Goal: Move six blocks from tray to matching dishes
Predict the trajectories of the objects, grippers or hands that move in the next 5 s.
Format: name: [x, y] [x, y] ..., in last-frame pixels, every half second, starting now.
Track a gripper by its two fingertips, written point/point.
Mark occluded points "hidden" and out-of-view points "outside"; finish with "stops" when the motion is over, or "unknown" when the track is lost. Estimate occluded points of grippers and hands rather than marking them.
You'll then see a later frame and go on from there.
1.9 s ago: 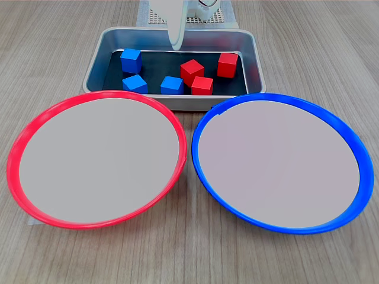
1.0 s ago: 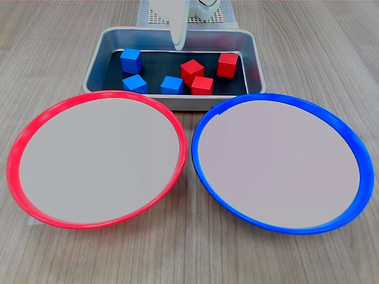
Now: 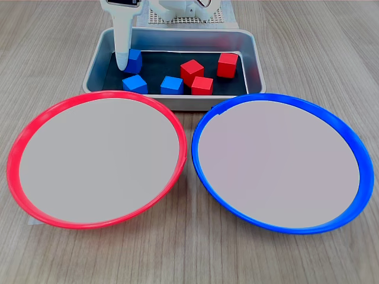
blue cube: [132, 62] [166, 41] [274, 157] [289, 179] stops
blue cube: [135, 86] [135, 86] [135, 86] [135, 86] [135, 86] [135, 86] [135, 86] [135, 86] [135, 86] [141, 76] [205, 86]
red cube: [227, 65] [227, 65] [227, 65] [227, 65] [229, 61] [214, 69] [130, 122] [109, 150] [103, 172] [101, 180] [101, 180]
white robot gripper: [122, 70]/[129, 52] [163, 57]/[168, 41] [288, 125]/[246, 105] [218, 43]/[213, 35] [221, 59]/[222, 45] [205, 81]/[213, 61] [112, 130]/[131, 107] [112, 124]/[120, 102] [137, 104]/[127, 84] [153, 83]/[138, 65] [219, 93]/[205, 72]

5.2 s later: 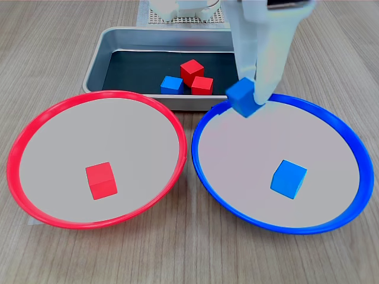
blue cube: [289, 179] [300, 186] [297, 185] stops
blue cube: [245, 97] [260, 190] stops
blue cube: [172, 87] [172, 87] [172, 87] [180, 78] [201, 55] [280, 159] [272, 162] stops
red cube: [192, 73] [192, 73] [192, 73] [192, 73] [192, 73] [192, 73] [192, 73] [191, 73] [187, 63] [176, 47] [144, 113]
white robot gripper: [260, 104]/[246, 82] [231, 94]/[222, 74] [162, 79]/[174, 57] [169, 87]/[179, 65] [197, 66]/[200, 50] [269, 130]/[257, 105] [214, 70]/[206, 50] [206, 74]/[186, 53] [198, 70]/[179, 53] [192, 46]/[179, 27] [186, 55]/[181, 36]

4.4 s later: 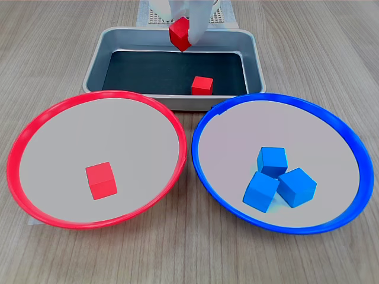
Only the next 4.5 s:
red cube: [182, 34] [151, 99] [119, 165] stops
red cube: [202, 88] [202, 88] [202, 88] [202, 88] [202, 85] [268, 81] [117, 106] [89, 151] [78, 169] [78, 169]
white robot gripper: [193, 44]/[179, 25] [187, 54]/[181, 34] [181, 63]/[182, 44] [192, 96]/[197, 71] [200, 96]/[203, 78] [270, 93]/[264, 71] [104, 117]/[123, 96] [150, 48]/[159, 48] [174, 38]/[178, 44] [175, 45]/[178, 50]

